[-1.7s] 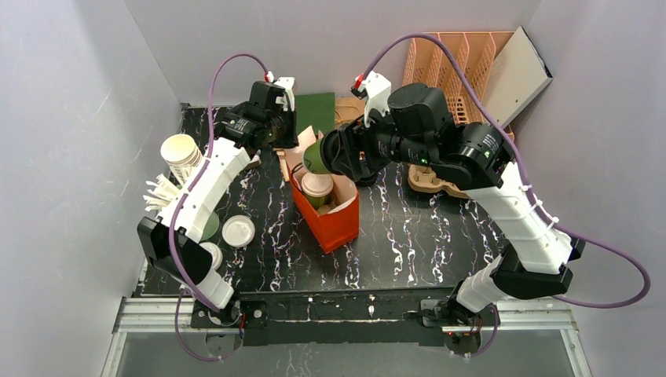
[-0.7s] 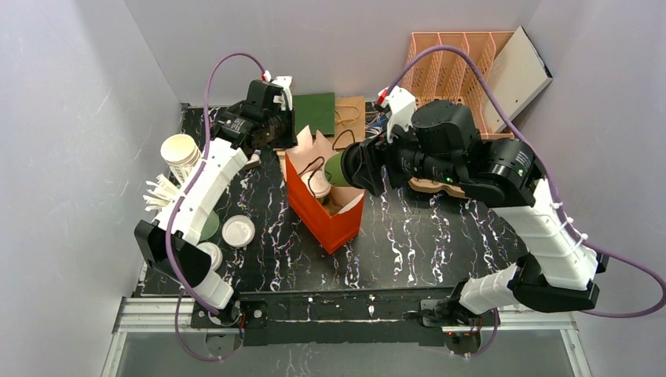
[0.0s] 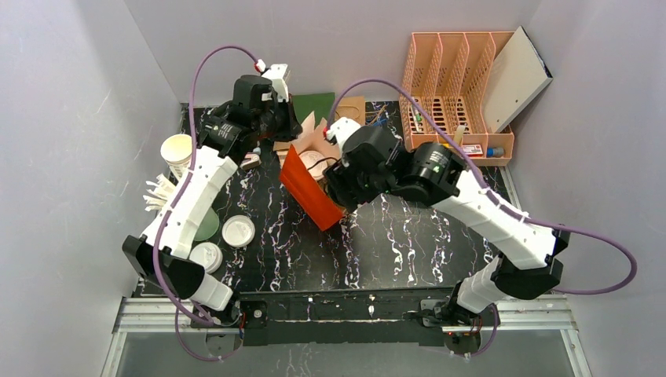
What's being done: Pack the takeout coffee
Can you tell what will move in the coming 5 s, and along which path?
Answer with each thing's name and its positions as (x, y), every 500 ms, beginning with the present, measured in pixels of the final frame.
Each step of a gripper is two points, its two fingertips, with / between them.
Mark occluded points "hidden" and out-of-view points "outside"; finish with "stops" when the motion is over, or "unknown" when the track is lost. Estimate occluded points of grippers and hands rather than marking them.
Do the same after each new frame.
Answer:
orange paper bag: (316, 178) (323, 187) (329, 196) (333, 201) (334, 202) (337, 204) (337, 202) (335, 196) (335, 192) (336, 198) (344, 212)
green cup with black lid: (335, 188) (338, 194) (341, 200) (345, 200) (347, 194) (350, 191) hidden hidden hidden hidden hidden
cup with white lid: (314, 168) (318, 176) (321, 185) (324, 191) (326, 193) (327, 195) (327, 192) (327, 188) (329, 185) (329, 188) (331, 201)
left gripper: (296, 137)/(301, 132) (298, 146)/(303, 141) (300, 155)/(305, 150) (300, 162)/(305, 157) (298, 167)/(303, 162) (296, 170)/(301, 165) (298, 167)/(303, 162) (303, 156)/(308, 151) (308, 150)/(312, 145) (309, 159)/(313, 153) (312, 171)/(316, 167)
right gripper: (328, 175)/(343, 207) (330, 181)/(347, 212) (332, 188)/(351, 217) (336, 187)/(356, 216) (344, 177)/(362, 208) (351, 173)/(366, 205) (341, 188)/(362, 216) (333, 201)/(357, 226) (333, 202)/(358, 228) (337, 203)/(362, 229) (344, 209)/(367, 231)

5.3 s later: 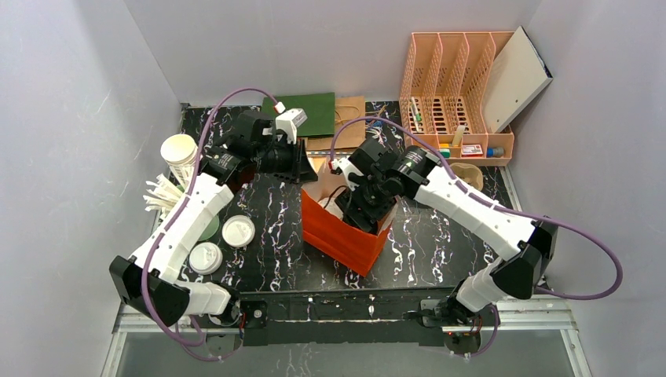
orange paper bag: (346, 218) (346, 218) (346, 218) (345, 217) (345, 212) (346, 204) (348, 203) (349, 203) (350, 204) (351, 206) (351, 210)
cup with white lid: (332, 207) (333, 207) hidden hidden (329, 196) (324, 191) (326, 193) (328, 194) (328, 195) (328, 199) (328, 204)
left gripper: (313, 182)/(317, 178) (309, 175)/(317, 172) (312, 178)/(320, 178) (312, 179)/(318, 178) (312, 178)/(318, 176) (305, 187)/(310, 185) (306, 189)/(312, 186) (307, 191)/(312, 188) (307, 192)/(312, 189) (307, 194)/(312, 192) (306, 198)/(312, 196)

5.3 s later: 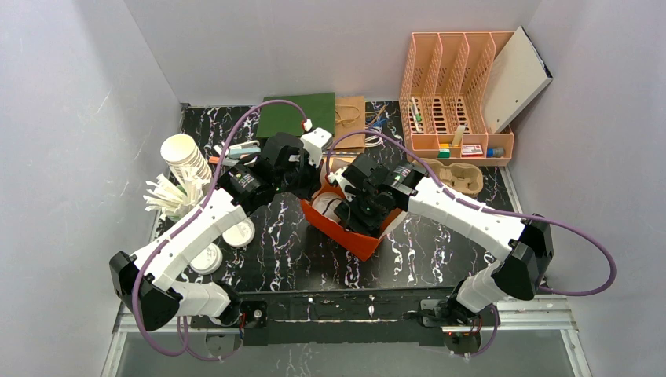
orange paper bag: (351, 212) (350, 213) (349, 213) (348, 213) (347, 213) (347, 213) (347, 214) (348, 215) (351, 208) (353, 201) (355, 197)
green cup with black lid: hidden hidden hidden hidden hidden hidden hidden (364, 229) (367, 223) (368, 217) (369, 211)
cup with white lid: (328, 206) (327, 208) (326, 210) (325, 210) (325, 210) (325, 210) (325, 211) (327, 211) (328, 204) (329, 197) (330, 192)
left gripper: (306, 200)/(311, 198) (306, 202)/(311, 200) (306, 202)/(311, 200) (306, 202)/(311, 200) (305, 202)/(310, 200) (305, 202)/(310, 200) (305, 202)/(310, 200) (306, 202)/(311, 200) (308, 197)/(313, 195) (309, 191)/(314, 189) (310, 187)/(315, 185)
right gripper: (344, 219)/(368, 236) (344, 220)/(368, 238) (343, 221)/(368, 239) (342, 222)/(367, 240) (341, 222)/(366, 240) (340, 222)/(365, 240) (340, 220)/(367, 238) (336, 212)/(371, 233) (334, 202)/(367, 228) (335, 194)/(365, 222) (335, 187)/(364, 215)

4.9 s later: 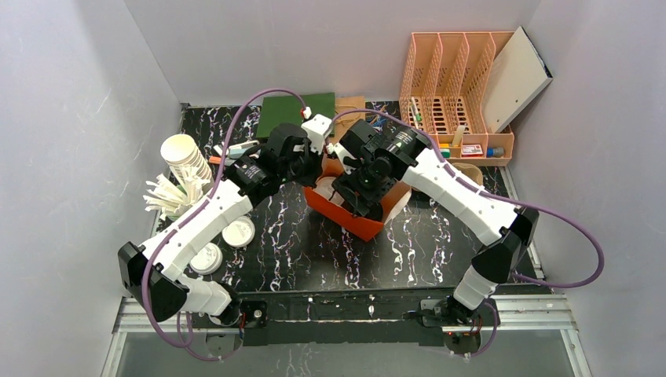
green cup with black lid: (368, 211) (372, 211) (375, 210) (377, 208) (375, 204) (371, 199) stops
left gripper: (310, 187)/(315, 185) (313, 185)/(318, 183) (315, 183)/(321, 181) (317, 182)/(322, 180) (316, 184)/(321, 182) (314, 189)/(320, 187) (305, 188)/(311, 187) (296, 187)/(303, 186) (287, 186)/(294, 185) (278, 185)/(285, 184) (269, 184)/(277, 183)
right gripper: (335, 187)/(364, 216) (337, 183)/(364, 211) (340, 178)/(366, 207) (344, 174)/(367, 204) (350, 164)/(369, 186) (357, 147)/(372, 156) (358, 146)/(374, 155) (360, 145)/(376, 155) stops

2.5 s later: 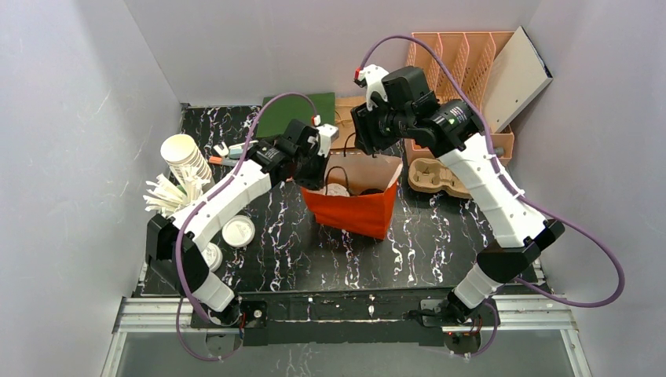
left gripper: (314, 190)/(319, 187) (305, 188)/(311, 186) (296, 187)/(302, 185) (287, 186)/(294, 184) (278, 185)/(285, 184) (268, 184)/(276, 183) (259, 183)/(268, 182) (250, 182)/(259, 181) (241, 180)/(251, 180) (232, 179)/(242, 179) (223, 178)/(233, 178)
right gripper: (357, 147)/(373, 155) (358, 146)/(374, 155) (360, 145)/(376, 155) (361, 145)/(377, 155) (363, 144)/(379, 156) (364, 143)/(380, 156) (366, 142)/(382, 156) (367, 142)/(383, 156) stops

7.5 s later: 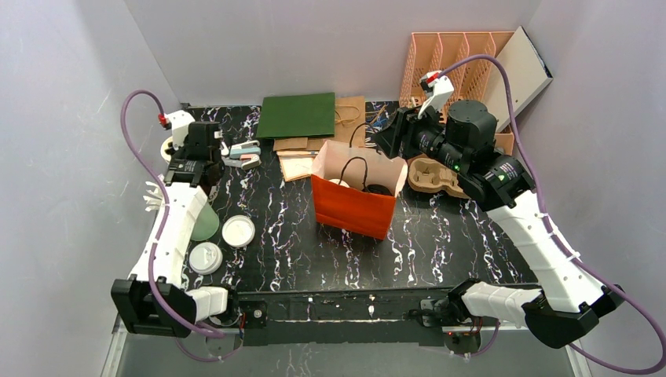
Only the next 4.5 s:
white wrapped straw: (175, 197) hidden (202, 71) (289, 88) (307, 108) (323, 127) (334, 152) (337, 172) stops
left gripper: (191, 175)/(200, 175) (170, 127)/(175, 127) (170, 56)/(175, 60) (250, 65)/(254, 70) (275, 82)/(278, 88) (299, 100)/(302, 105) (278, 99)/(287, 120) (241, 107)/(255, 140) (252, 141)/(257, 162) (267, 143)/(271, 158)
right gripper: (375, 137)/(391, 157) (373, 137)/(390, 158) (376, 136)/(398, 162) (380, 134)/(404, 162) (380, 136)/(403, 163) (381, 137)/(403, 164) (382, 138)/(403, 166) stops

